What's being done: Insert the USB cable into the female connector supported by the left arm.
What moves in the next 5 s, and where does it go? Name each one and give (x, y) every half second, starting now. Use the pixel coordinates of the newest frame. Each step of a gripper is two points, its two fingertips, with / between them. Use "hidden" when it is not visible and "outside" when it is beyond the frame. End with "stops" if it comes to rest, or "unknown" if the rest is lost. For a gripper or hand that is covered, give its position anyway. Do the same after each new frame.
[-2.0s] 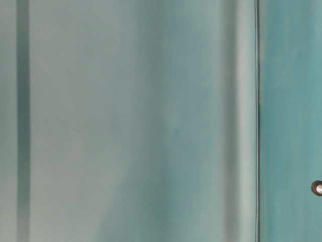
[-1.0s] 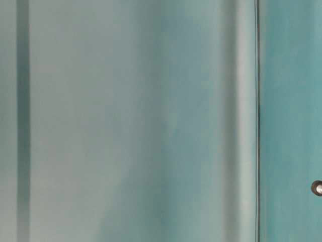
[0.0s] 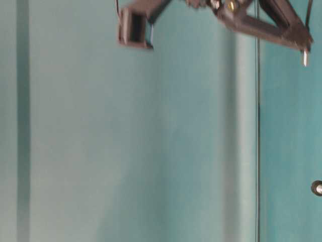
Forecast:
USB cable plug: (306, 51) (316, 105) hidden hidden hidden hidden hidden hidden hidden hidden hidden
right gripper: (305, 49)/(311, 43) (315, 101)/(318, 97) outside outside outside outside outside outside outside outside outside

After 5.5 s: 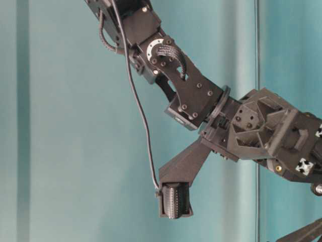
round black connector with silver centre: (317, 188) (317, 187) (317, 185) (317, 184) (317, 184) (317, 186) hidden (318, 178) stops

